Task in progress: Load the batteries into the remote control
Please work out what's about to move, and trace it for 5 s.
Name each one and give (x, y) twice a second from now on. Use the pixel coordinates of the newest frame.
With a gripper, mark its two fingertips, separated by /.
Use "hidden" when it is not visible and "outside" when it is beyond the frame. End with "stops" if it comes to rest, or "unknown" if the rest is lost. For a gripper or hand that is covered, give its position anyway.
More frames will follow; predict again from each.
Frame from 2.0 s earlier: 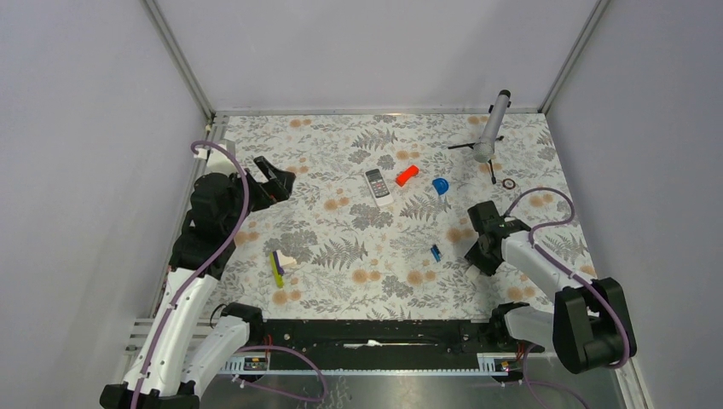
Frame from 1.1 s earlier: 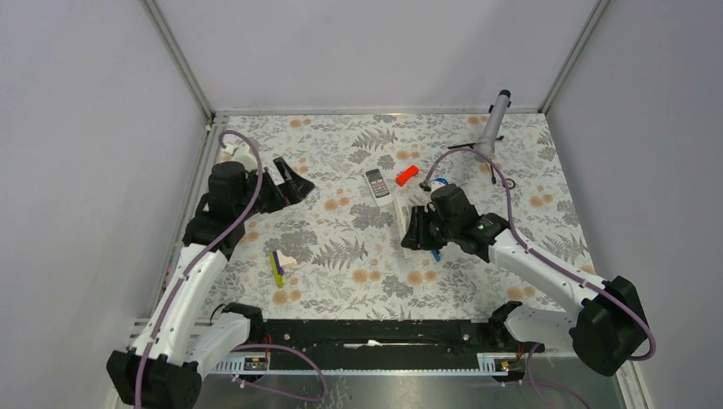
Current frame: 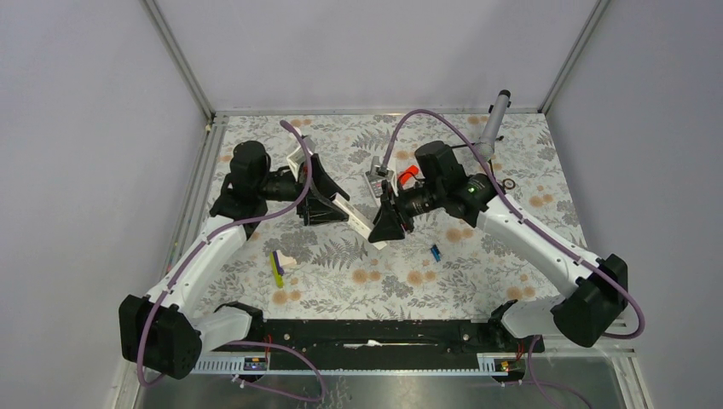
white remote control: (358, 221) (357, 221) (355, 220) (354, 219) (352, 219) (351, 218) (351, 217) (347, 212) (334, 187) (324, 153) (320, 144)
white battery cover: (358, 221) (357, 221) (355, 220) (354, 219) (352, 219) (351, 218) (351, 217) (347, 211) (334, 186) (325, 151) (321, 142)
robot's left gripper: (350, 198)/(349, 215) (349, 209)/(347, 219) (348, 209)/(347, 216) (346, 208)/(345, 217) (345, 208)/(344, 217) (345, 207)/(343, 217) (345, 206)/(343, 218) (345, 205)/(344, 212) (326, 177)/(326, 185) (312, 141)/(313, 152) (307, 134)/(309, 145)
robot's right gripper: (369, 239)/(370, 231) (367, 238)/(367, 230) (366, 237)/(366, 229) (364, 236)/(364, 228) (363, 235)/(364, 227) (362, 233)/(363, 225) (362, 233)/(363, 225) (362, 232)/(362, 224) (356, 201)/(368, 186) (337, 142)/(341, 154) (338, 131)/(334, 143)

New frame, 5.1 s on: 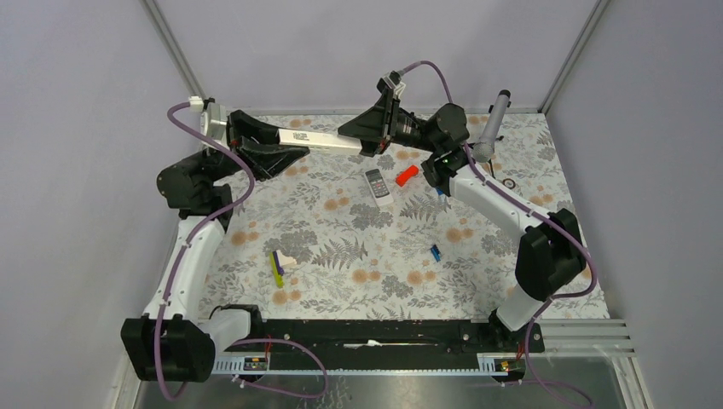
white remote control: (320, 142) (317, 141) (316, 142) (314, 145) (312, 150) (311, 152) (311, 151) (309, 153) (308, 163) (309, 181) (310, 193)
white battery cover: (320, 140) (317, 138) (316, 140) (314, 142) (313, 149) (312, 151) (312, 149) (313, 147) (314, 145) (325, 144) (347, 198)
robot's left gripper: (305, 134)/(308, 145) (302, 132)/(306, 142) (300, 136)/(304, 147) (299, 136)/(302, 147) (299, 142)/(303, 153) (298, 142)/(302, 153) (298, 140)/(303, 151) (298, 141)/(303, 151) (299, 151)/(304, 161) (300, 169)/(305, 175) (299, 182)/(305, 189)
robot's right gripper: (337, 130)/(333, 140) (333, 137)/(330, 144) (336, 139)/(333, 146) (338, 140)/(337, 151) (340, 150)/(341, 154) (338, 141)/(339, 154) (336, 145)/(337, 156) (337, 153)/(338, 154) (342, 144)/(342, 145) (358, 138)/(358, 138) (363, 190)/(364, 190)

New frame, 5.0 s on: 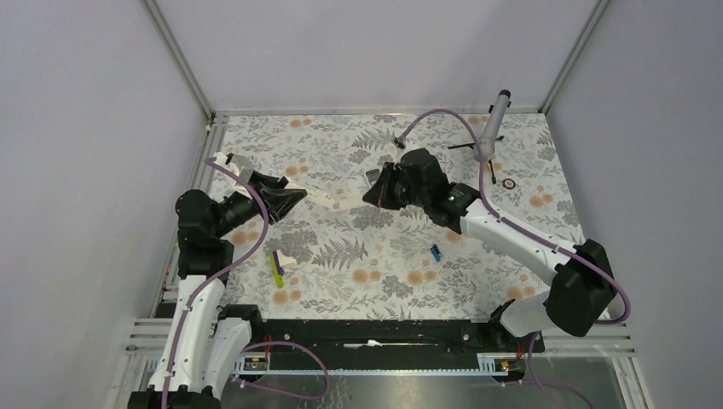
white remote control: (310, 194) (311, 192) (322, 197) (328, 197) (323, 184) (320, 172) (323, 169) (320, 174) (316, 178) stops
white battery cover: (349, 203) (352, 243) stops
robot's left gripper: (299, 182)/(305, 189) (301, 180)/(307, 188) (323, 185)/(324, 194) (331, 189)/(330, 199) (322, 160)/(330, 174) (320, 174)/(326, 170) (326, 176)/(334, 169) (328, 176)/(331, 174) (323, 173)/(326, 174) stops
robot's right gripper: (365, 196)/(365, 196) (369, 228)/(385, 228) (349, 230)/(361, 210) (342, 230)/(344, 217) (333, 207)/(337, 198) (336, 197)/(344, 190) (331, 200)/(338, 193) (330, 213)/(351, 194) (396, 208)/(409, 205) (423, 250)/(433, 247) (427, 255)/(438, 252)

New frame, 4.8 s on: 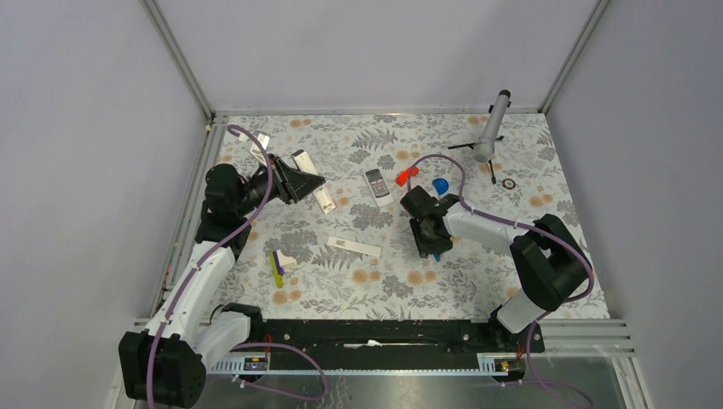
white remote control: (314, 181) (313, 181) (313, 180) (318, 176) (326, 171) (328, 170) (329, 171) (329, 171) (329, 170) (327, 168) (325, 164)
blue battery: (435, 254) (435, 254) (420, 246) (390, 221) (352, 188) (338, 182) (336, 184) (338, 182) (338, 184) (336, 184) (334, 179)
robot's left gripper: (320, 176)/(324, 177) (320, 176)/(323, 177) (319, 175)/(322, 176) (326, 170)/(328, 171) (336, 164)/(338, 163) (337, 166)/(339, 164) (338, 166)/(339, 164) (338, 167)/(340, 165) (338, 166)/(339, 164) (337, 164)/(339, 162) (334, 161)/(335, 159)
robot's right gripper: (427, 255)/(439, 252) (428, 255)/(437, 253) (427, 251)/(429, 251) (383, 198)/(385, 198) (348, 174)/(350, 173) (338, 176)/(340, 175) (333, 182)/(335, 181) (334, 182)/(336, 181) (335, 183)/(337, 182) (333, 184)/(338, 178) (326, 180)/(344, 166)

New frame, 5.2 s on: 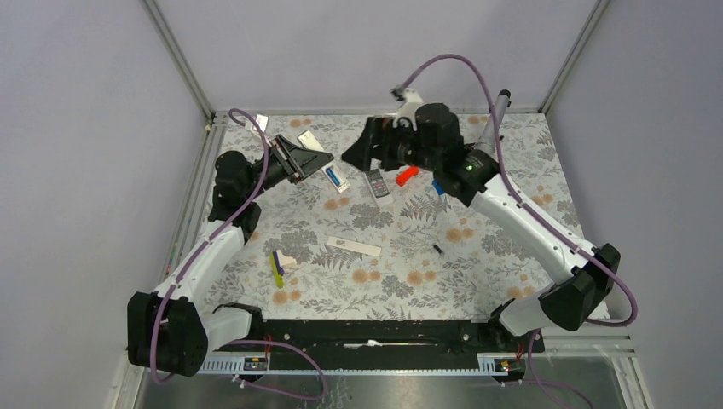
white remote control: (324, 162) (320, 153) (321, 153) (321, 153) (320, 152) (314, 156) (307, 165) (307, 165) (305, 163) (303, 162) (316, 173)
blue battery: (332, 176) (330, 167) (331, 167) (332, 168) (331, 167) (325, 171) (317, 180) (317, 180) (316, 178) (314, 176) (324, 189)
dark battery: (437, 249) (437, 249) (437, 249) (437, 249) (437, 249) (437, 249) (437, 249) (437, 249) (437, 249) (438, 249) (420, 229)
robot's left gripper: (331, 156)/(332, 154) (325, 147)/(327, 145) (326, 146)/(328, 144) (327, 147)/(328, 145) (326, 147)/(327, 144) (318, 150)/(320, 148) (311, 161)/(314, 159) (311, 162)/(314, 160) (309, 159)/(312, 157) (308, 158)/(311, 156) (317, 167)/(320, 165)
robot's right gripper: (342, 157)/(367, 153) (334, 154)/(347, 171) (325, 156)/(338, 175) (323, 158)/(333, 173) (324, 161)/(331, 171) (333, 154)/(348, 164) (406, 203)/(434, 200) (430, 237)/(450, 233) (431, 248)/(443, 245) (439, 251)/(441, 251) (423, 235)/(425, 234)

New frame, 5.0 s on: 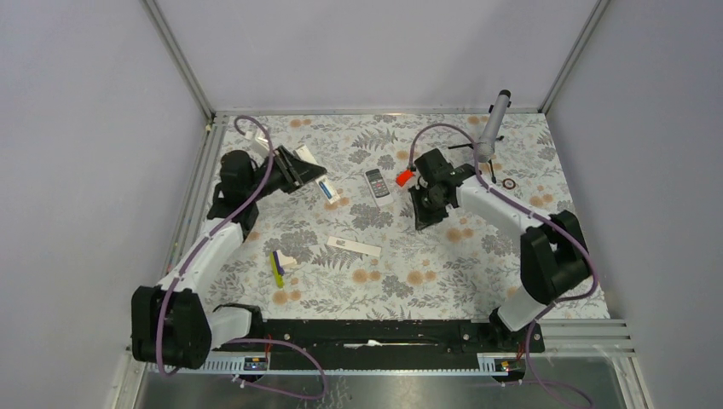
white remote control: (317, 174) (348, 190) (356, 191) (356, 189) (356, 188) (358, 185) (356, 174) (348, 160) stops
blue battery: (325, 190) (352, 205) (359, 204) (359, 202) (360, 201) (364, 199) (362, 186) (357, 171) (354, 164) stops
dark battery: (418, 227) (374, 199) (366, 205) (364, 202) (365, 200) (368, 198) (366, 184) (361, 169) (357, 162) stops
robot's left gripper: (322, 171)/(325, 169) (355, 189)/(358, 186) (362, 188)/(364, 185) (363, 186)/(365, 183) (363, 186)/(365, 183) (365, 183)/(366, 179) (365, 171)/(364, 166) (360, 159)/(358, 153) (357, 153)/(354, 146) stops
robot's right gripper: (417, 228)/(419, 227) (371, 196)/(373, 196) (368, 209)/(371, 209) (367, 209)/(371, 208) (364, 206)/(372, 204) (355, 198)/(375, 194) (357, 167)/(380, 169) (356, 165)/(378, 169) (359, 159)/(375, 163) (362, 160)/(371, 162) (360, 163)/(368, 165)

